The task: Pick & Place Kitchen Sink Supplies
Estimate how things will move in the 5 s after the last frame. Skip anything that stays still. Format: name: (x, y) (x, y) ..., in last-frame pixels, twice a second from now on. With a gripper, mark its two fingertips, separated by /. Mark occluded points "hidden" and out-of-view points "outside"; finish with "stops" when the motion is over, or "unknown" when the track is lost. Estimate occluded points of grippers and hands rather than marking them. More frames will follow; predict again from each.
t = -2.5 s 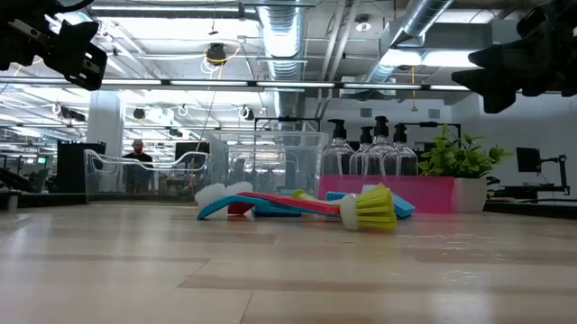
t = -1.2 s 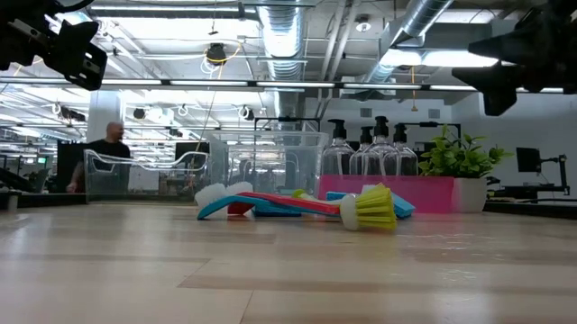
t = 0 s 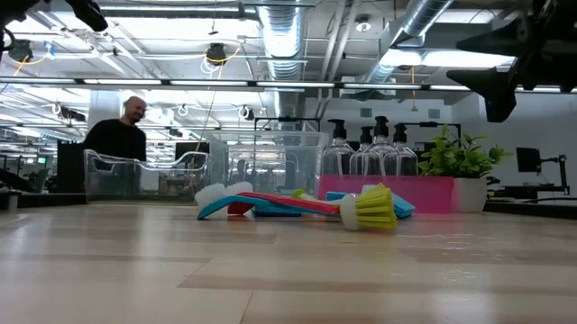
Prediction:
left gripper: (105, 27)/(90, 2) (127, 18)/(111, 1) (150, 9)/(132, 1) (178, 9)/(161, 3) (227, 43)/(224, 20) (262, 78)/(262, 57) (263, 112)/(261, 102) (264, 154)/(257, 148) (268, 171)/(267, 164) (272, 183)/(279, 175) (274, 193)/(283, 185)
right gripper: (455, 45)/(445, 74) (457, 38)/(446, 66) (459, 32)/(447, 59) (457, 30)/(446, 56) (441, 52)/(433, 73) (427, 116)/(422, 125) (424, 147)/(427, 145) (428, 161)/(432, 155) (428, 163)/(433, 157) (429, 165)/(434, 158) (432, 168)/(436, 161)

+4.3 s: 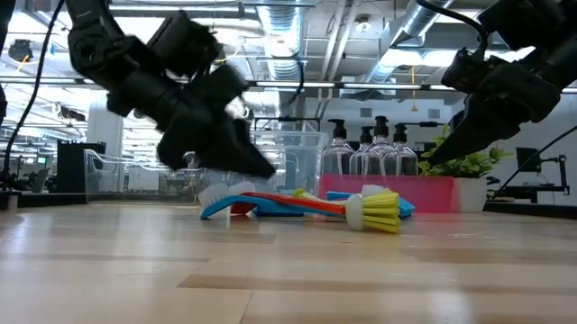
blue dish brush: (267, 203) (267, 203) (266, 204) (265, 204) (263, 204) (262, 204) (261, 204) (261, 204) (255, 205) stops
yellow dish brush: (357, 209) (357, 209) (366, 208) (375, 208) (376, 208) (377, 208) stops
left gripper: (270, 177)/(275, 170) (274, 192)/(284, 183) (273, 196)/(280, 188) (272, 200)/(277, 193) (270, 166)/(274, 160) (268, 133)/(272, 127) (261, 174)/(267, 168) (257, 199)/(265, 194) stops
right gripper: (428, 163)/(433, 157) (431, 167)/(435, 161) (433, 168)/(437, 162) (435, 169)/(439, 163) stops

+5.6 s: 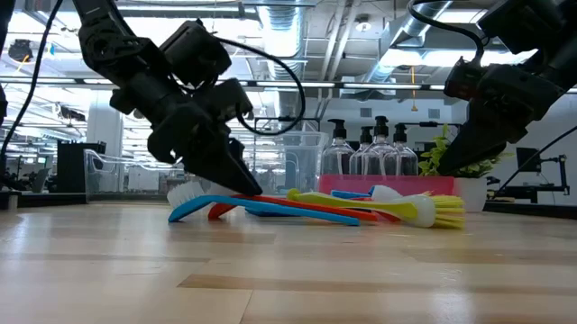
red dish brush: (282, 202) (283, 198) (284, 194) (273, 144) (260, 82) (253, 55) (255, 81) (257, 109) (258, 148) (259, 187) (260, 195)
left gripper: (258, 196)/(262, 192) (256, 194)/(260, 190) (254, 192)/(257, 188) (250, 144)/(254, 139) (245, 85)/(249, 79) (244, 59)/(249, 53) (249, 84)/(253, 79) (253, 103)/(257, 98) (254, 94)/(261, 89) (256, 85)/(266, 79) (267, 78)/(270, 68)

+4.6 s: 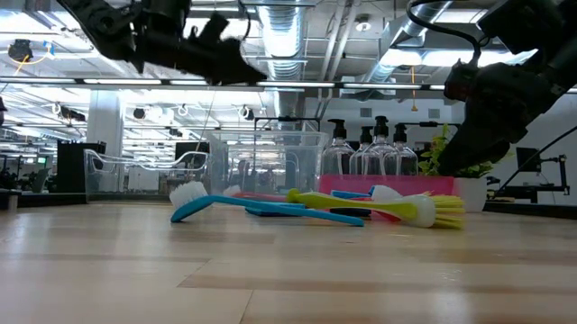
left gripper: (256, 84)/(267, 77) (270, 76)/(271, 66) (276, 105)/(274, 94) (274, 134)/(272, 123) (249, 163)/(250, 135) (226, 184)/(231, 137) (240, 174)/(237, 128) (247, 173)/(236, 131) (234, 189)/(227, 141) (228, 193)/(223, 146) (231, 202)/(236, 180)
right gripper: (438, 162)/(438, 173) (438, 162)/(438, 173) (436, 161)/(437, 172) (432, 155)/(433, 168) (418, 121)/(417, 141) (407, 88)/(405, 116) (409, 88)/(409, 118) (422, 95)/(419, 124) (428, 110)/(426, 137) (428, 134)/(429, 157) (423, 143)/(424, 165)

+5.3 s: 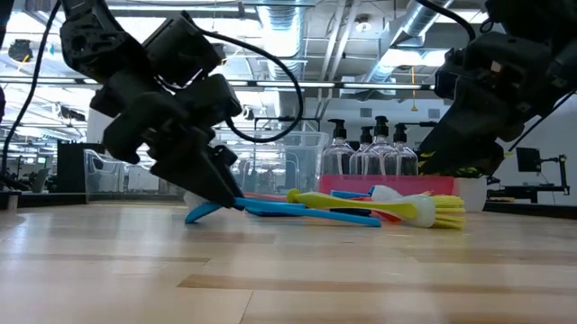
blue dish brush: (272, 207) (274, 208) (271, 196) (262, 199) (258, 206) (261, 208) (272, 178) (267, 106) (263, 52) (277, 99) (272, 132)
left gripper: (234, 207)/(243, 200) (242, 206)/(249, 199) (239, 193)/(246, 186) (238, 162)/(243, 156) (242, 165)/(245, 159) (233, 212)/(243, 205) (239, 196)/(245, 190) (238, 126)/(245, 119) (237, 71)/(247, 64) (246, 106)/(258, 101) (249, 113)/(257, 106)
right gripper: (419, 148)/(420, 170) (419, 147)/(419, 169) (419, 146)/(419, 169) (417, 143)/(418, 167) (417, 142)/(417, 166) (417, 143)/(417, 167) (417, 143)/(417, 167) (417, 143)/(417, 167) (415, 140)/(415, 164) (407, 128)/(407, 151) (405, 125)/(405, 148)

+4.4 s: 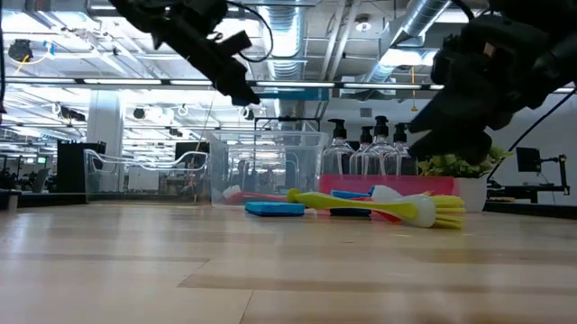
blue dish brush: (278, 93) (273, 126) (268, 159) (263, 191) (261, 197) stops
left gripper: (245, 104)/(259, 100) (248, 111)/(257, 105) (251, 119)/(256, 110) (254, 125)/(254, 115) (255, 123)/(255, 114) (267, 101)/(266, 93) (282, 73)/(281, 62) (268, 74)/(263, 56) (234, 72)/(230, 51) (197, 67)/(207, 41) (178, 56)/(193, 26)
right gripper: (408, 129)/(408, 151) (405, 125)/(405, 148) (403, 122)/(403, 145) (400, 119)/(400, 142) (400, 119)/(400, 142) (398, 120)/(398, 143) (396, 120)/(397, 143) (384, 121)/(386, 142) (351, 131)/(357, 147) (333, 142)/(344, 157) (318, 151)/(332, 164)

